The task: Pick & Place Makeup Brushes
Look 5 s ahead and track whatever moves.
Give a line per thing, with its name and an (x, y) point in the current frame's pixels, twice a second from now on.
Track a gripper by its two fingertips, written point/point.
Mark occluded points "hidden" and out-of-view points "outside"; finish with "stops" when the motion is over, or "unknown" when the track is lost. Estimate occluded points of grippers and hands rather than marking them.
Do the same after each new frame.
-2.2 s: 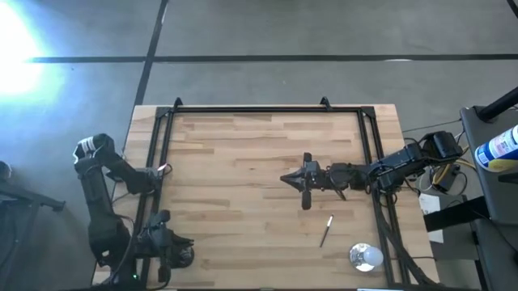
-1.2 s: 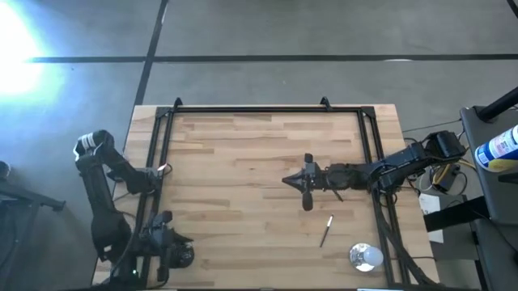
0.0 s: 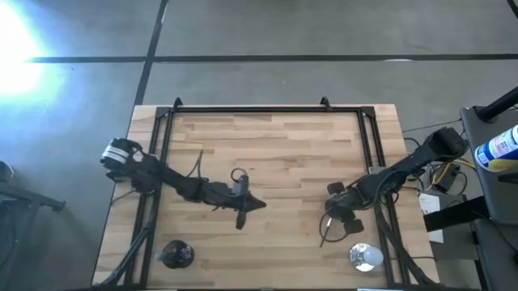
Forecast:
thin makeup brush: (326, 231) (325, 234) (324, 237) (323, 239) (323, 241) (312, 235) (311, 234) (312, 234) (310, 232) (299, 223) (286, 212)
robot's left gripper: (265, 206)/(265, 206) (269, 202)/(269, 205) (268, 202)/(268, 206) (268, 203)/(268, 206) (267, 203)/(268, 206) (268, 209)/(268, 211) (278, 210)/(278, 215) (276, 212)/(276, 217) (276, 212)/(276, 217) (275, 214)/(275, 218) (282, 208)/(283, 213)
robot's right gripper: (337, 219)/(334, 212) (332, 220)/(330, 216) (328, 222)/(326, 219) (329, 224)/(325, 219) (327, 223)/(327, 223) (320, 214)/(320, 214) (315, 213)/(315, 213) (319, 219)/(315, 214) (317, 221)/(315, 220) (313, 212)/(313, 212) (300, 195)/(300, 195)

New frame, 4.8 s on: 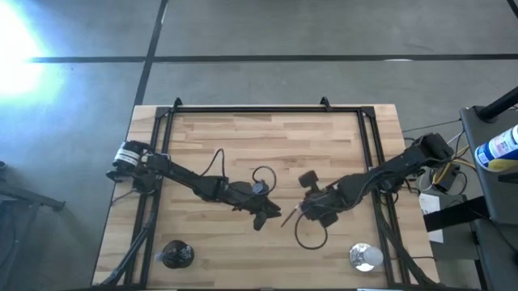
thin makeup brush: (291, 214) (280, 209) (278, 207) hidden hidden hidden hidden hidden hidden (172, 254) (172, 254)
robot's left gripper: (280, 210)/(281, 214) (281, 199)/(284, 204) (282, 196)/(284, 200) (280, 198)/(280, 198) (250, 216)/(250, 217) (199, 239)/(199, 239) (187, 248)/(187, 249) (183, 254)/(183, 254) (182, 251)/(181, 258) (207, 225)/(207, 226) (231, 172)/(231, 172)
robot's right gripper: (306, 200)/(306, 200) (293, 192)/(293, 192) (289, 191)/(289, 191) (290, 192)/(289, 189) (297, 186)/(297, 184) (294, 187)/(294, 187) (290, 188)/(290, 188) (289, 188)/(289, 188) (289, 187)/(289, 187) (285, 191)/(285, 191) (294, 167)/(294, 167)

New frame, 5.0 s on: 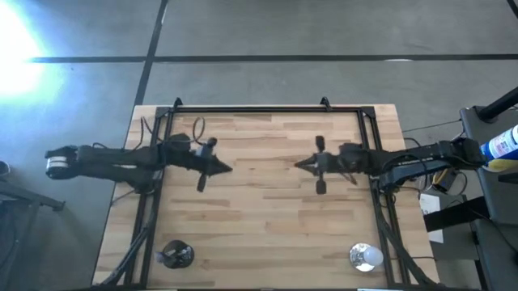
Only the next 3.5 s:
robot's left gripper: (231, 172)/(231, 172) (223, 157)/(223, 157) (211, 157)/(211, 157) (206, 160)/(206, 160) stops
robot's right gripper: (294, 167)/(294, 167) (319, 157)/(319, 157) (328, 159)/(328, 159) (328, 163)/(328, 163) (329, 156)/(329, 155) stops

